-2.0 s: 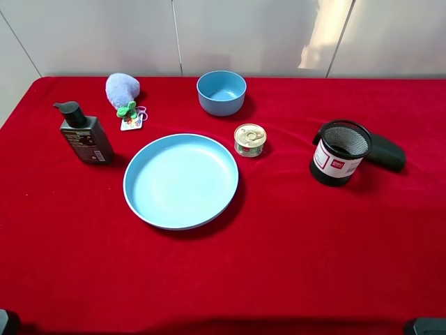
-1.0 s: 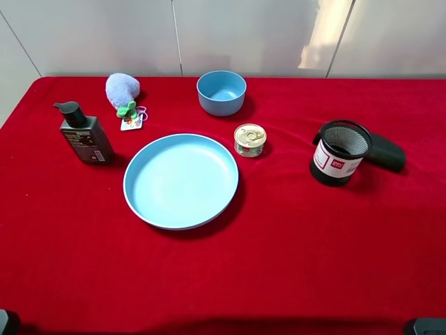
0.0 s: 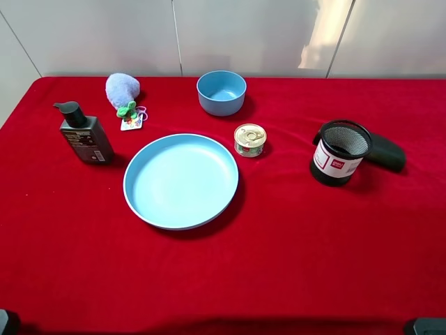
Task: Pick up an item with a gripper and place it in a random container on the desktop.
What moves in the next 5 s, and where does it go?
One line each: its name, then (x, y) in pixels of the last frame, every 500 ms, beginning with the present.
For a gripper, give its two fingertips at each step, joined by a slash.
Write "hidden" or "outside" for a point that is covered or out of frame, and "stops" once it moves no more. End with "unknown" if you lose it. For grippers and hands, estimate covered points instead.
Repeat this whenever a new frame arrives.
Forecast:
black robot gripper: outside outside outside outside outside (324, 86)/(337, 69) (266, 97)/(289, 76) (240, 114)/(263, 86) (231, 122)/(253, 93) (237, 129)/(259, 101) (242, 136)/(264, 109)

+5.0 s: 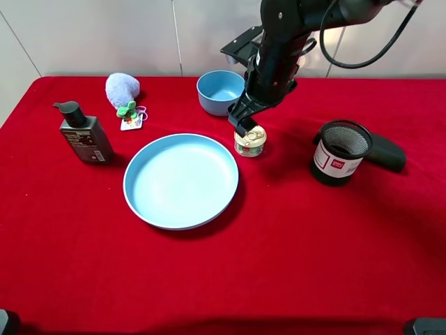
small tin can with gold lid: (249, 140) (249, 140) (249, 140) (249, 140) (249, 140) (249, 140) (250, 133) (267, 112) (295, 103) (329, 110) (356, 119)
black robot gripper: (242, 135)/(264, 108) (238, 145)/(261, 118) (235, 147)/(258, 120) (235, 156)/(258, 129) (236, 157)/(258, 130) (238, 153)/(257, 133) (238, 146)/(258, 126) (254, 127)/(277, 106) (279, 118)/(306, 96) (311, 125)/(341, 103) (337, 133)/(369, 113)

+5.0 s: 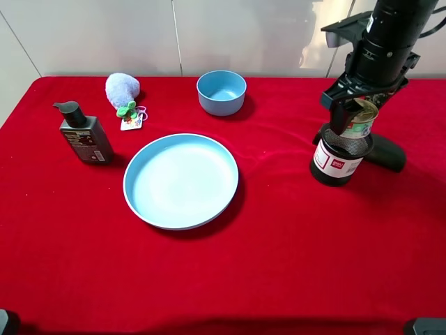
small tin can with gold lid: (357, 119) (352, 125) (353, 125) (355, 127) (352, 135) (340, 153) (338, 157) stops
black robot gripper: (337, 133)/(369, 112) (333, 137)/(365, 118) (333, 138)/(365, 118) (335, 140)/(367, 120) (336, 142)/(370, 121) (333, 142)/(372, 121) (333, 139)/(375, 118) (335, 135)/(377, 114) (347, 128)/(391, 107) (375, 115)/(423, 92) (402, 158)/(440, 132)

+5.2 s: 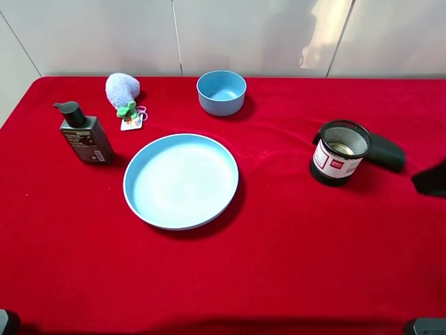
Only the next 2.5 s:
black robot gripper: (414, 186)/(445, 157) (438, 208)/(445, 178) outside outside outside outside

